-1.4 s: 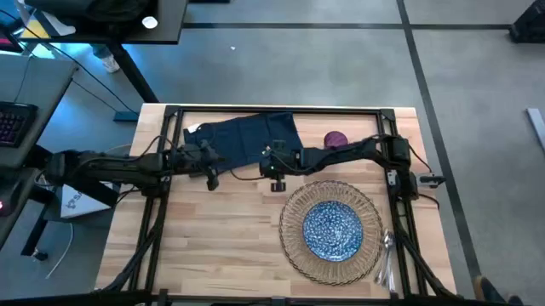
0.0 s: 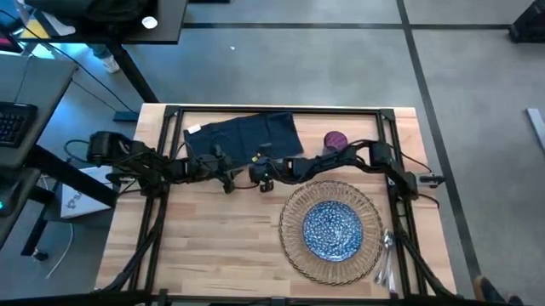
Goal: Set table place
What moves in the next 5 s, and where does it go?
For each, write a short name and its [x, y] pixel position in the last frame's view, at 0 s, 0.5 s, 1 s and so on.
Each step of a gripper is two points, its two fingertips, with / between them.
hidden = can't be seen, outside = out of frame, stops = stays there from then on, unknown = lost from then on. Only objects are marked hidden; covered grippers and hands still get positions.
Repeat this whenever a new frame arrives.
left gripper: [238, 173]/[240, 167] [237, 169]/[238, 162] [235, 164]/[237, 158] [233, 160]/[234, 154] [230, 159]/[232, 151] [226, 159]/[229, 148] [223, 158]/[226, 145] [220, 157]/[224, 144] [217, 157]/[222, 143] stops
right gripper: [255, 178]/[255, 167] [254, 173]/[253, 163] [253, 169]/[252, 160] [252, 166]/[251, 156] [250, 165]/[250, 155] [248, 165]/[249, 154] [246, 165]/[248, 153] [246, 167]/[250, 156] [247, 169]/[252, 158] [246, 170]/[253, 160] [243, 168]/[249, 158]

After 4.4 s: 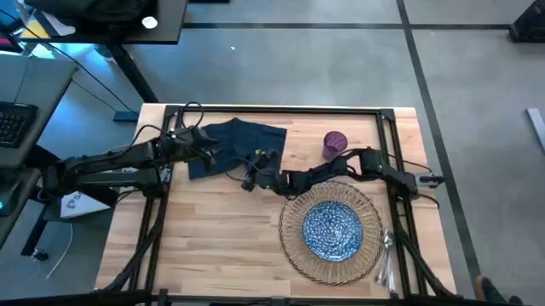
dark blue cloth napkin: [236, 148] [236, 148] [236, 148] [236, 148] [236, 148] [237, 150] [241, 160] [244, 167] stops
left gripper: [215, 156]/[221, 142] [215, 156]/[221, 142] [215, 156]/[221, 142] [215, 156]/[221, 142] [219, 155]/[223, 141] [219, 155]/[224, 142] [219, 156]/[228, 146] [221, 153]/[231, 147] [226, 137]/[235, 134] [228, 135]/[237, 133] [227, 144]/[238, 141]
right gripper: [247, 170]/[254, 160] [244, 168]/[249, 158] [241, 166]/[245, 157] [236, 162]/[239, 154] [229, 158]/[232, 151] [230, 162]/[235, 154] [246, 174]/[250, 166] [259, 185]/[262, 177] [261, 192]/[263, 182] [262, 195]/[263, 185] [262, 197]/[263, 187]

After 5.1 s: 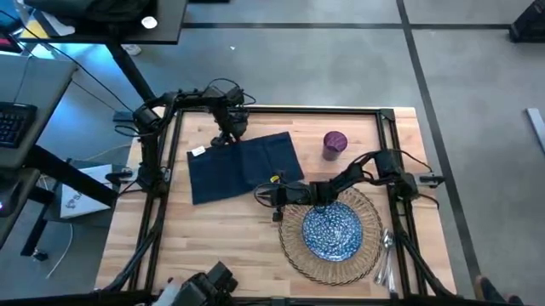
right gripper: [262, 197]/[263, 187] [262, 197]/[263, 187] [262, 197]/[263, 187] [261, 201]/[262, 190] [255, 196]/[255, 187] [252, 193]/[253, 185] [255, 191]/[255, 183] [257, 187]/[258, 180] [254, 183]/[255, 177] [253, 180]/[254, 174] [251, 179]/[253, 173]

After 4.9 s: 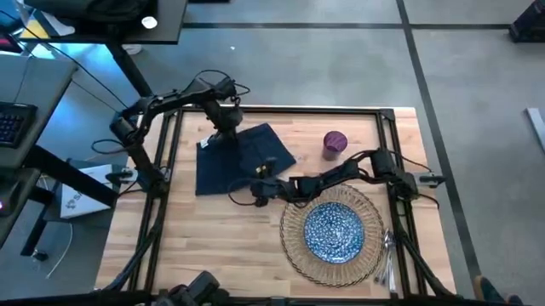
dark blue cloth napkin: [243, 161] [236, 158] [230, 148] [226, 145] [231, 144] [236, 156] [247, 170] [249, 143] [249, 134] [248, 156] [250, 128]
left gripper: [230, 140]/[234, 139] [221, 131]/[225, 128] [213, 123]/[216, 120] [205, 119]/[207, 114] [199, 122]/[201, 117] [206, 139]/[207, 135] [213, 166]/[214, 162] [218, 142]/[219, 138] [222, 129]/[222, 125] [223, 139]/[223, 135] [222, 135]/[222, 131]
right gripper: [251, 180]/[253, 174] [249, 172]/[251, 167] [251, 151]/[252, 147] [253, 138]/[253, 134] [261, 135]/[261, 131] [267, 147]/[267, 143] [272, 157]/[271, 153] [273, 133]/[273, 129] [272, 123]/[272, 118] [267, 132]/[267, 128] [268, 133]/[268, 128]

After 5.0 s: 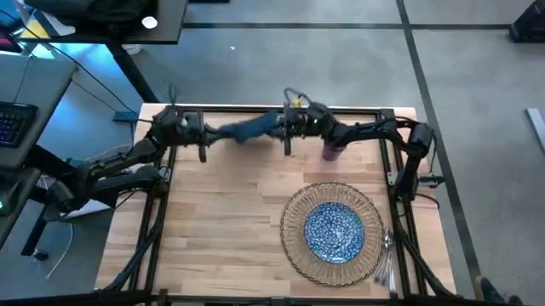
dark blue cloth napkin: [250, 128] [253, 179] [252, 182] [250, 188] [247, 195] [246, 199] stops
left gripper: [222, 135]/[222, 131] [221, 189]/[223, 184] [225, 195]/[227, 191] [224, 204]/[226, 200] [220, 213]/[222, 209] [217, 220]/[219, 214] [214, 224]/[219, 216] [214, 220]/[219, 208] [219, 204]/[223, 190] [225, 199]/[228, 186] [221, 196]/[224, 184]
right gripper: [268, 133]/[268, 128] [278, 185]/[276, 181] [271, 186]/[270, 182] [269, 193]/[268, 189] [270, 200]/[270, 194] [275, 200]/[276, 195] [282, 195]/[288, 195] [280, 196]/[287, 197] [278, 198]/[286, 199] [273, 201]/[282, 202] [272, 200]/[282, 201]

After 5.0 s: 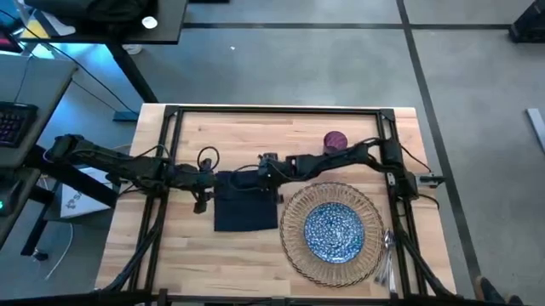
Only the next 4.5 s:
left gripper: [221, 196]/[224, 184] [219, 193]/[221, 183] [221, 192]/[224, 181] [226, 195]/[229, 183] [230, 198]/[232, 188] [231, 201]/[233, 192] [232, 205]/[234, 199] [235, 211]/[236, 206] [238, 218]/[238, 212] [242, 224]/[240, 218]
right gripper: [272, 200]/[282, 201] [262, 218]/[272, 216] [267, 198]/[277, 198] [265, 191]/[275, 193] [262, 205]/[272, 206] [270, 221]/[280, 221] [277, 216]/[287, 215] [281, 213]/[289, 211] [278, 214]/[283, 210] [275, 215]/[277, 208]

